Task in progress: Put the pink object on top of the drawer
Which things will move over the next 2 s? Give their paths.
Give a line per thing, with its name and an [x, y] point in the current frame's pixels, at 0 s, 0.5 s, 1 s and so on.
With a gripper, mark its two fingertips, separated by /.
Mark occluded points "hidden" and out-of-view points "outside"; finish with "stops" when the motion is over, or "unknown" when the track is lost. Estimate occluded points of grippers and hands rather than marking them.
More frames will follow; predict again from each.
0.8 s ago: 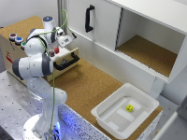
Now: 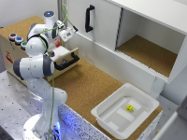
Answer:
small pink object: [57, 43] [53, 40] hidden hidden hidden
gripper: [59, 40]/[56, 42] [49, 34]/[46, 36] [41, 31]/[38, 33] [38, 31]/[35, 33] [40, 28]/[32, 33]

